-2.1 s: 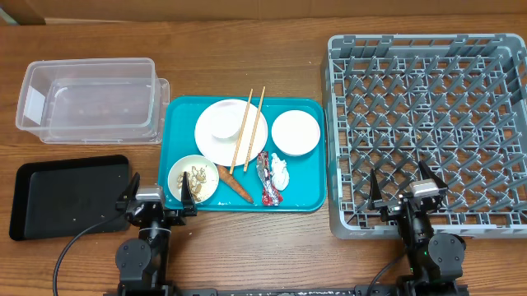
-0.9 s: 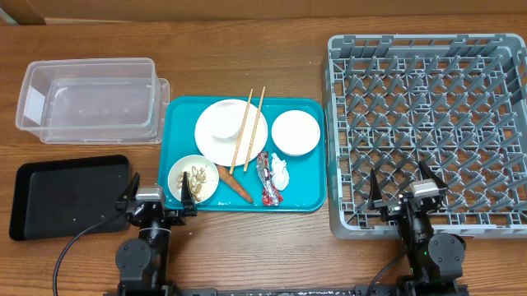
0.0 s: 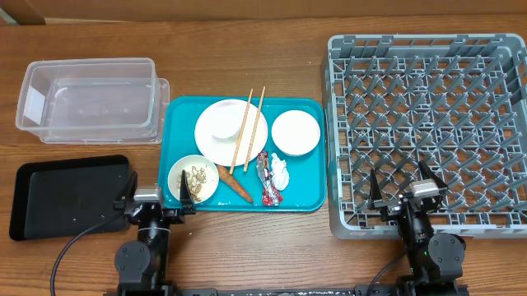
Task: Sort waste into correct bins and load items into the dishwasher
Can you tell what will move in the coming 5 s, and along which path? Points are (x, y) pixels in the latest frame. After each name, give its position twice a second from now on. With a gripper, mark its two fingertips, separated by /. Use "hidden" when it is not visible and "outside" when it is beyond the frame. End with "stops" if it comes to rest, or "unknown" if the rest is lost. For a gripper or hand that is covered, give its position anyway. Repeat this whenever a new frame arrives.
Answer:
robot's left gripper: (138, 173)/(183, 172) (154, 171)/(198, 177) (171, 177)/(213, 192) (156, 193)/(203, 203) (191, 172)/(192, 172) (185, 173)/(228, 172) (209, 185)/(225, 184) (208, 185)/(223, 184) (213, 184)/(224, 183) (214, 183)/(220, 183) (216, 184)/(216, 184)

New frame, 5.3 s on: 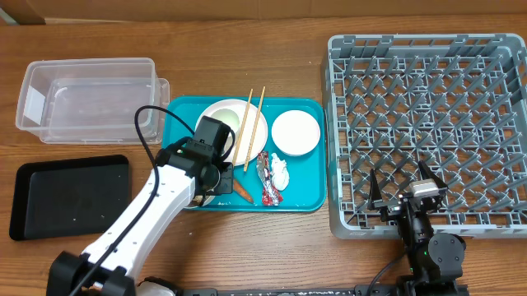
white food bowl: (192, 183) (150, 186) (103, 191) (92, 196) (106, 197) (124, 191) (115, 183) (94, 173) (93, 166) (100, 163) (112, 161)
rice and peanut scraps: (191, 186) (150, 190) (102, 195) (92, 199) (105, 201) (123, 194) (114, 189) (98, 195) (100, 199) (102, 196) (100, 194)
black tray: (71, 197) (71, 197) (71, 197) (71, 197) (76, 195) (93, 187) (100, 183) stops
robot's left gripper: (217, 183)/(217, 183) (206, 184)/(206, 184) (131, 174)/(132, 174) (105, 179)/(106, 179) (123, 183)/(123, 183) (150, 175)/(150, 175) (131, 168)/(131, 168) (87, 168)/(87, 167) (90, 165)/(90, 165) (92, 164)/(92, 164) (107, 147)/(107, 147)

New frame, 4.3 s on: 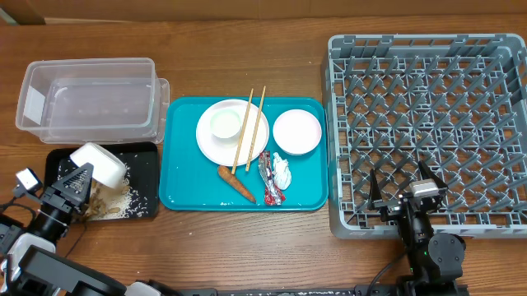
white food bowl: (98, 164) (103, 161) (150, 168) (199, 179) (195, 182) stops
robot's left gripper: (91, 165)/(91, 165) (97, 161)/(97, 161) (182, 134)/(182, 134) (228, 176)/(228, 176) (219, 182)/(221, 182) (210, 161)/(236, 160) (246, 181)/(248, 181) (231, 194)/(250, 185) (232, 195)/(249, 187) (238, 193)/(244, 190) (245, 175)/(249, 173)

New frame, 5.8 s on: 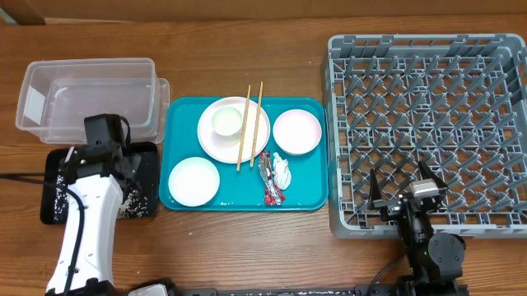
red and silver wrapper: (270, 178) (270, 178) (270, 178) (270, 178) (270, 178) (270, 178) (269, 177) (266, 172) (188, 141) (123, 118) (116, 116)
robot's left gripper: (118, 180)/(120, 176) (128, 183)/(130, 177) (120, 165)/(139, 145) (201, 177)/(202, 176) (241, 171)/(261, 170) (260, 175)/(282, 173) (261, 183)/(276, 181) (266, 183)/(266, 183) (202, 120)/(202, 120) (119, 109)/(120, 107) (141, 103)/(160, 82)

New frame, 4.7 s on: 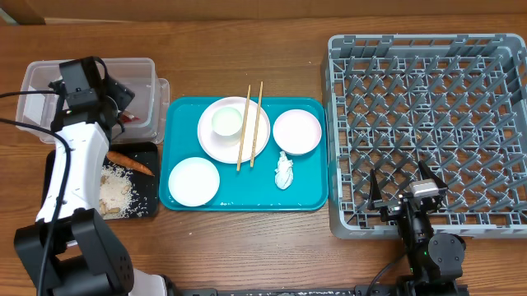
crumpled white napkin: (284, 171) (284, 171) hidden hidden hidden hidden (113, 102) (113, 102) hidden hidden (113, 102)
robot's left gripper: (104, 113)/(121, 90) (219, 140)/(247, 129) (281, 170)/(311, 172) (287, 179)/(290, 179) (228, 107)/(228, 107) (112, 116)/(119, 110) (120, 143)/(155, 117) (159, 189)/(192, 173) (179, 158)/(203, 151) (200, 133)/(217, 126) (208, 136)/(222, 129)
robot's right gripper: (373, 171)/(419, 162) (373, 171)/(419, 162) (373, 171)/(419, 162) (373, 171)/(419, 162) (373, 171)/(419, 162) (373, 171)/(419, 162) (373, 171)/(419, 162) (372, 171)/(418, 161) (366, 184)/(407, 167) (351, 161)/(388, 162) (349, 167)/(385, 170)

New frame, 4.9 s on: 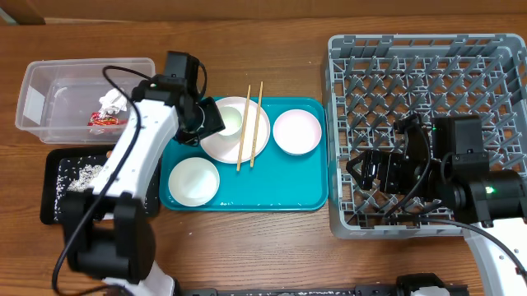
white cup: (226, 123) (226, 123) (258, 119) (285, 126) (300, 139) (304, 141) (304, 139) (305, 136) (329, 142) (374, 162) (368, 181)
wooden chopstick: (244, 128) (255, 130) (264, 132) (269, 133) stops
wooden chopstick: (257, 125) (261, 124) (268, 126) (273, 127) stops
robot's left gripper: (205, 135)/(222, 126) (214, 130)/(215, 130) (214, 131)/(214, 131) (269, 123)/(269, 123) (286, 136)/(286, 136) (290, 138)/(290, 138) (290, 137)/(290, 137) (279, 138)/(283, 138) (254, 141)/(261, 140) (248, 143)/(253, 143) (247, 143)/(253, 142)
robot's right gripper: (348, 168)/(385, 170) (349, 168)/(385, 170) (351, 169)/(389, 172) (331, 174)/(343, 141) (334, 177)/(330, 138) (328, 163)/(324, 130) (308, 163)/(307, 137) (305, 150)/(310, 127) (326, 147)/(346, 138) (370, 166)/(398, 169) (363, 180)/(389, 184)

